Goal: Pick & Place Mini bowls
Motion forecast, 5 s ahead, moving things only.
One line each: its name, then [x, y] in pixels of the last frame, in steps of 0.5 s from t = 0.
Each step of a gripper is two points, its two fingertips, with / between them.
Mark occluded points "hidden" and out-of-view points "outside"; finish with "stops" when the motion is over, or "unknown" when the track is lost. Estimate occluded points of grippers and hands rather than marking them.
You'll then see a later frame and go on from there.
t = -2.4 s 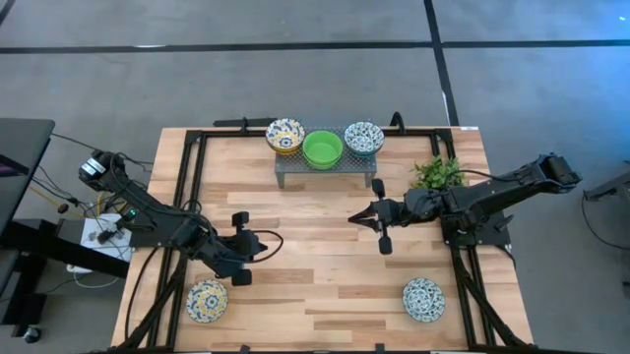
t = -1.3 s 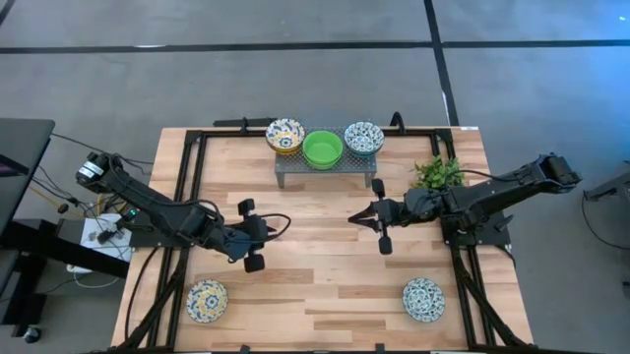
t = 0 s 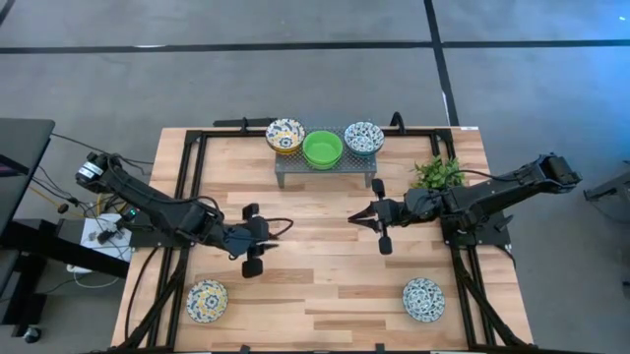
yellow patterned mini bowl: [207, 301] [207, 301] [207, 301] [206, 301] [204, 301] [202, 300] [200, 294] [219, 288] [248, 269] [269, 227] [280, 182]
robot's left gripper: [278, 240]/[278, 245] [236, 274]/[238, 279] [222, 292]/[225, 296] [219, 317]/[224, 320] [222, 325]/[225, 327] [216, 309]/[220, 312] [213, 304]/[215, 306] [236, 302]/[236, 304] [250, 288]/[250, 288] [266, 242]/[266, 243] [281, 183]/[281, 183]
robot's right gripper: [349, 221]/[348, 220] [349, 221]/[348, 220] [349, 221]/[348, 220] [347, 215]/[346, 214] [345, 206]/[345, 205] [345, 205]/[345, 204] stops

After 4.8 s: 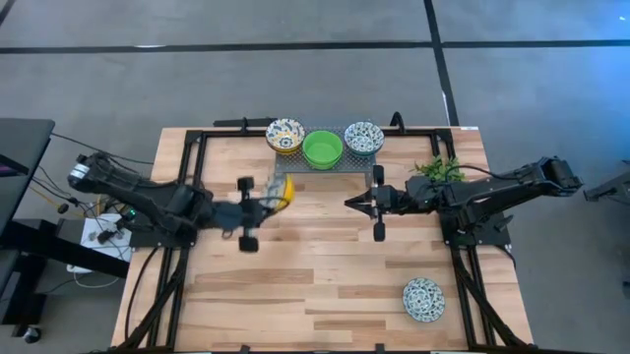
yellow patterned mini bowl: [279, 192] [282, 168] [285, 143] [286, 130] [287, 128] [287, 129] stops
robot's left gripper: [276, 210]/[276, 211] [283, 143]/[283, 144] [283, 144]/[283, 144] [278, 150]/[278, 150] [281, 147]/[281, 147] [285, 147]/[285, 148] [285, 143]/[286, 148] [289, 152]/[291, 159] [286, 215]/[286, 221] [291, 236]/[290, 242] [293, 230]/[293, 236]
robot's right gripper: [345, 204]/[345, 203] [344, 198]/[344, 196] [345, 198]/[345, 197] [345, 198]/[345, 197] [345, 198]/[345, 197] [345, 198]/[345, 197] [345, 198]/[345, 197] [346, 200]/[346, 198] [353, 232]/[353, 226] [397, 270]/[398, 266] [423, 282]/[425, 278]

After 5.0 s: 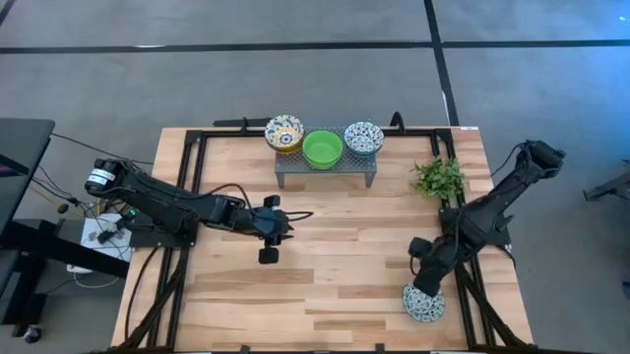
blue patterned mini bowl: [423, 300] [424, 289] [418, 288] [415, 296] [417, 308] [418, 307] [409, 302] [378, 258] [374, 172] [367, 131] [367, 133]
robot's right gripper: [423, 282]/[425, 278] [424, 284]/[427, 279] [424, 288]/[427, 283] [430, 298]/[433, 294] [428, 297]/[431, 294] [425, 290]/[428, 286] [419, 292]/[420, 292] [382, 258]/[382, 258] [386, 153]/[386, 153] [379, 124]/[379, 124] [378, 128]/[379, 128]

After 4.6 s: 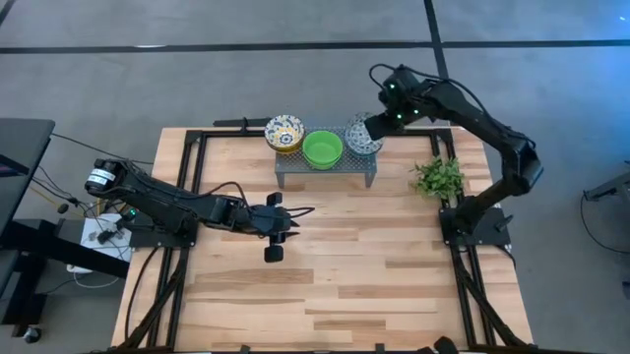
robot's left gripper: [299, 226]/[299, 232] [299, 226]/[299, 232] [300, 226]/[300, 232] [300, 226]/[300, 232] [280, 189]/[281, 195] [235, 171]/[237, 177] [223, 172]/[225, 177] [231, 178]/[232, 183] [234, 176]/[236, 181] [240, 189]/[240, 195] [248, 188]/[249, 194]
robot's right gripper: [376, 128]/[376, 128] [379, 127]/[380, 127] [378, 130]/[380, 129] [376, 127]/[380, 125] [384, 131]/[387, 127] [391, 178]/[391, 172] [394, 206]/[393, 200] [405, 207]/[403, 202] [401, 210]/[400, 204] stops

